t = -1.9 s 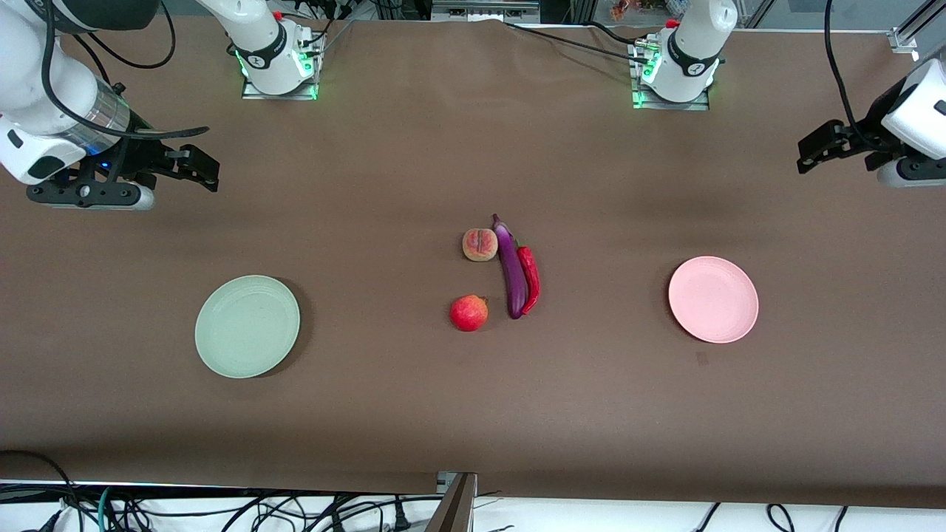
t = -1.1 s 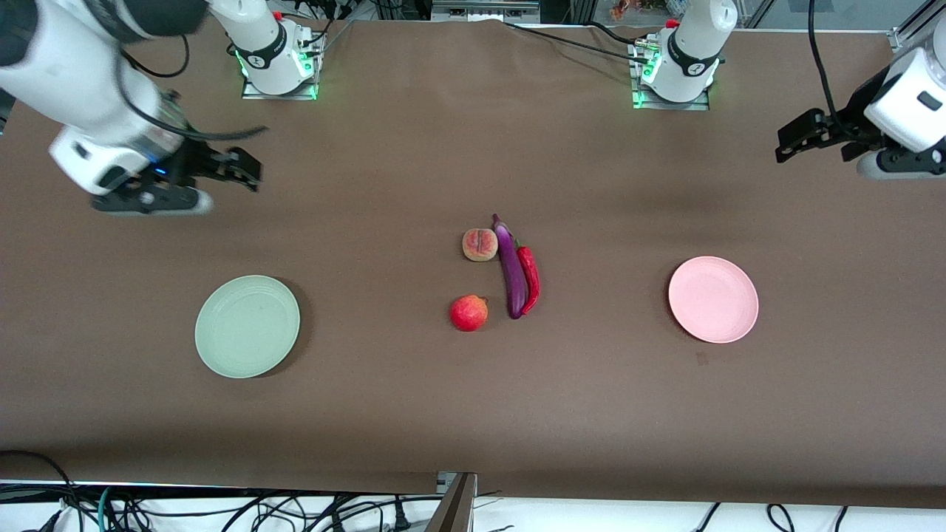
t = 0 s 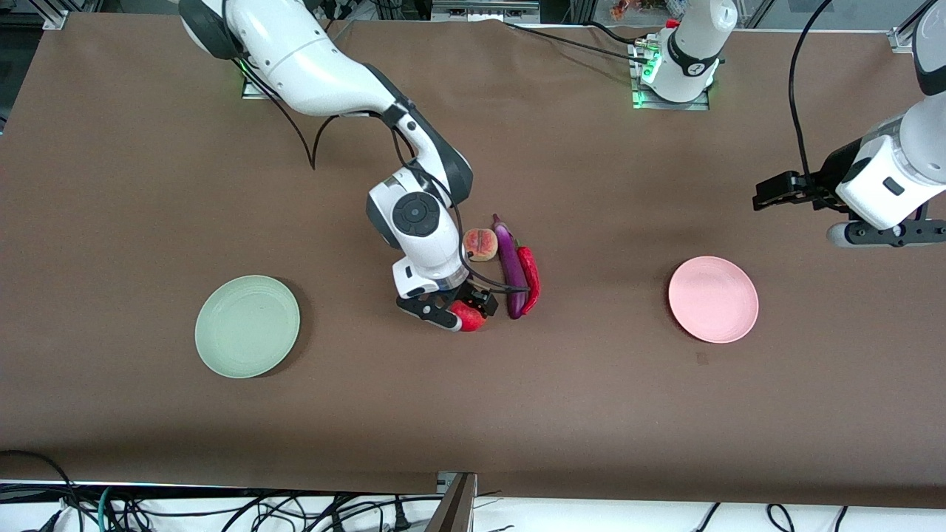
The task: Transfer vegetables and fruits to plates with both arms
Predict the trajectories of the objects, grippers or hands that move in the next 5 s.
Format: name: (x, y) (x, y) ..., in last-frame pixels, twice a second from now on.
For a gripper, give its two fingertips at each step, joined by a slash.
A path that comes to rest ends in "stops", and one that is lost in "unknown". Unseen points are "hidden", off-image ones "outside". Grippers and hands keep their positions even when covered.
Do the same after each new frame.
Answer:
red pomegranate: (469, 312) (469, 315) (421, 320) (292, 316) (229, 308) (220, 306) stops
red chili pepper: (529, 279) (529, 279) (529, 279) (529, 279) (529, 279) (529, 279) (529, 279) (530, 279) (562, 282) (653, 299) (693, 305)
robot's left gripper: (755, 204)/(810, 203) (746, 216)/(800, 216) (732, 216)/(787, 218) (709, 223)/(763, 226) (581, 248)/(630, 248) (529, 292)/(558, 285) (530, 283)/(554, 280) (525, 276)/(540, 274) (547, 276)/(553, 275) (651, 302)/(658, 302) (727, 307)/(734, 309)
robot's right gripper: (447, 300)/(483, 315) (453, 309)/(486, 320) (414, 315)/(448, 325) (276, 313)/(316, 314) (195, 304)/(233, 302) (202, 309)/(245, 307) (213, 308)/(257, 307) (225, 306)/(268, 306) (251, 299)/(294, 302) (298, 284)/(339, 295) (427, 248)/(460, 270)

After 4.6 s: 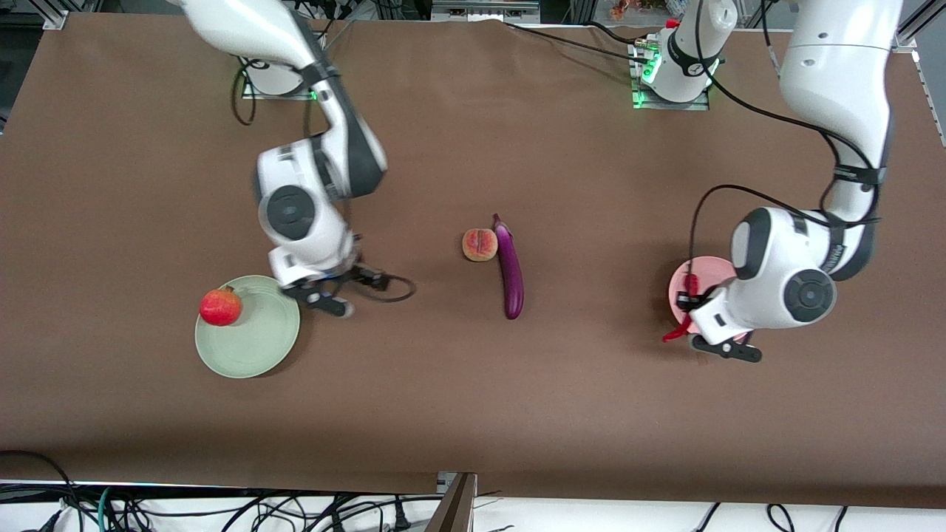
peach: (479, 244) (479, 244) (479, 244) (479, 244) (475, 243) (467, 243) hidden (253, 306) (257, 313) (262, 322) (262, 324)
red chili pepper: (686, 306) (697, 305) (707, 304) (718, 303) (718, 303) (718, 303) hidden (718, 303) stops
purple eggplant: (510, 267) (510, 267) (510, 267) (510, 267) (510, 267) (510, 267) (510, 267) (510, 267) (509, 268) (525, 274) (588, 285)
robot's left gripper: (683, 307)/(690, 309) (724, 304)/(734, 308) (718, 300)/(755, 313) (671, 294)/(707, 299) (649, 290)/(684, 292) (648, 290)/(683, 292) (639, 289)/(674, 290) (517, 283)/(554, 275) (498, 284)/(532, 277) (511, 289)/(525, 284) (597, 299)/(613, 297)
robot's right gripper: (338, 272)/(377, 287) (447, 244)/(478, 268) (469, 242)/(496, 267) (471, 241)/(498, 266) (469, 238)/(489, 258) (463, 238)/(485, 256) (380, 264)/(408, 276) (257, 301)/(291, 305) (232, 324)/(264, 327) (245, 327)/(279, 331) (221, 312)/(265, 316)

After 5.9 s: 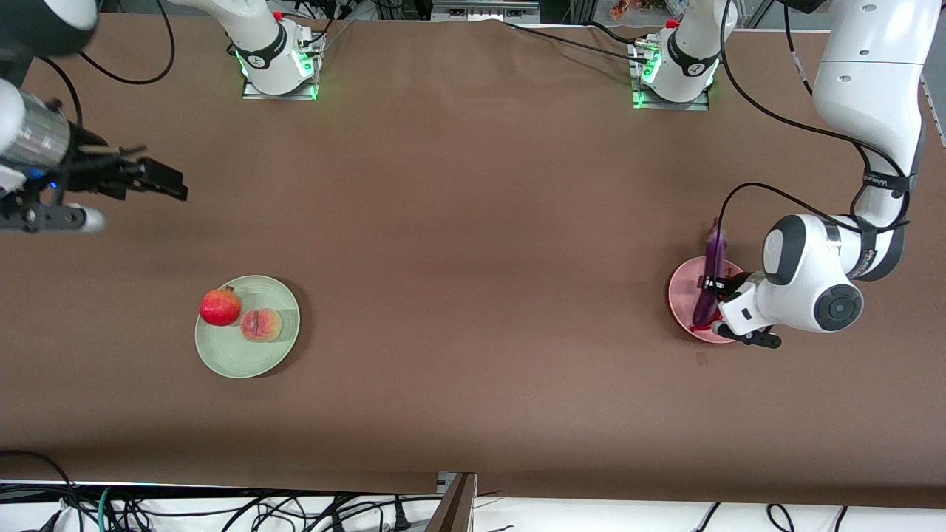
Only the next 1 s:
robot's left gripper: (701, 284)/(721, 288) (725, 282)/(769, 292) (809, 229)/(871, 235)
robot's right gripper: (129, 197)/(185, 198) (120, 172)/(175, 173) (137, 180)/(193, 179)

